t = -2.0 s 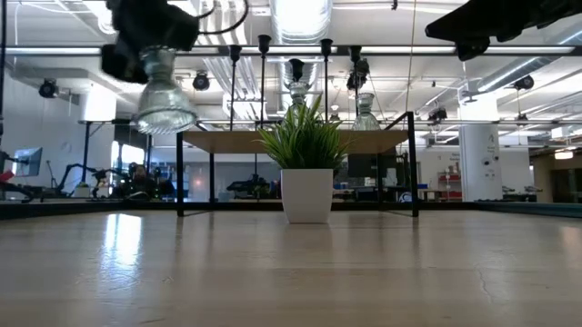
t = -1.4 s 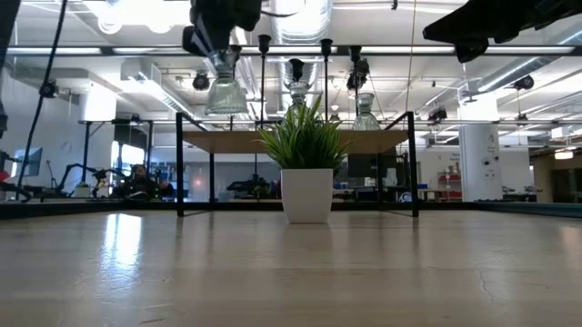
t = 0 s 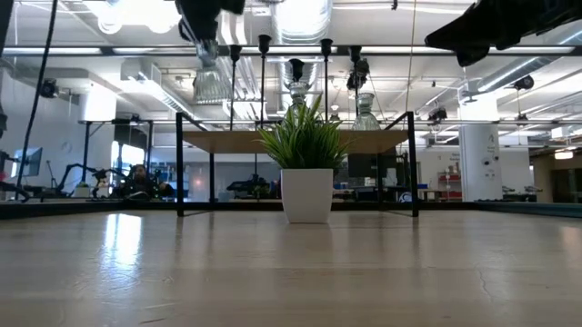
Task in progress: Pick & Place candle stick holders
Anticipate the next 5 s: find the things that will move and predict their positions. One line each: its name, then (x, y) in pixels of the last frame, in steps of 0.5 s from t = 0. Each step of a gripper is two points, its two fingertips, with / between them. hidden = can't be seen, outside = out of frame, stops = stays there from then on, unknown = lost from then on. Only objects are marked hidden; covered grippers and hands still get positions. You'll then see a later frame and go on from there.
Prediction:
ribbed glass candlestick holder: (211, 74) (184, 102) (158, 131) (136, 158) (134, 176) (138, 187) (145, 187) stops
robot's left gripper: (199, 58)/(199, 57) (193, 49)/(192, 47) (172, 72)/(170, 70) (136, 132)/(131, 130) (133, 148)/(128, 146) (152, 152)/(139, 150) (160, 67)/(155, 63) (131, 92)/(131, 92) (118, 156)/(118, 156) (130, 151)/(133, 153) (130, 155)/(138, 161)
robot's right gripper: (425, 43)/(425, 43) (424, 37)/(424, 37) (418, 53)/(418, 53) (417, 55)/(417, 55) (417, 55)/(417, 55) (417, 55)/(417, 55) (418, 59)/(418, 59) (416, 55)/(416, 56) (416, 59)/(416, 59) (418, 68)/(418, 68) (418, 66)/(418, 66)

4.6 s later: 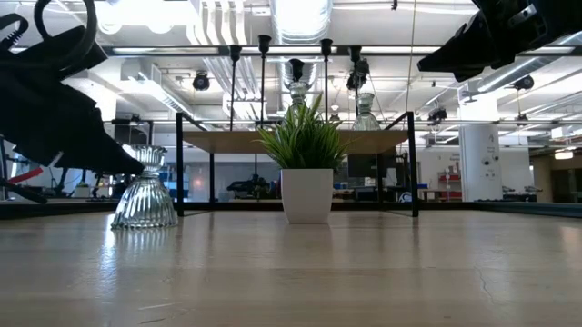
ribbed glass candlestick holder: (146, 187) (148, 187) (150, 187) (149, 183) (177, 104) (199, 107) (220, 110) (228, 112) stops
robot's left gripper: (129, 153)/(133, 157) (132, 155)/(143, 161) (142, 159)/(158, 161) (151, 159)/(161, 161) (176, 90)/(186, 88) (209, 72)/(216, 71) (227, 89)/(235, 88) (226, 101)/(234, 101) (223, 111)/(232, 109) stops

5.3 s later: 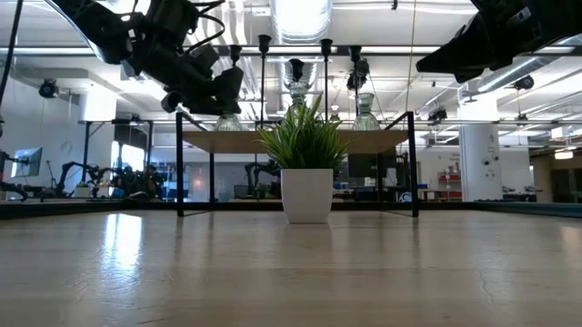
robot's left gripper: (226, 111)/(237, 109) (228, 111)/(243, 108) (215, 100)/(233, 93) (167, 37)/(158, 6) (134, 77)/(124, 71) (106, 58)/(105, 57) (95, 54)/(95, 54) (116, 70)/(116, 70) (128, 95)/(126, 94) stops
robot's right gripper: (416, 69)/(416, 69) (416, 67)/(416, 67) (416, 67)/(416, 67) (416, 66)/(416, 66) (429, 81)/(429, 81) (462, 69)/(462, 69) (480, 45)/(480, 45) (478, 45)/(478, 45) (466, 80)/(466, 80) stops

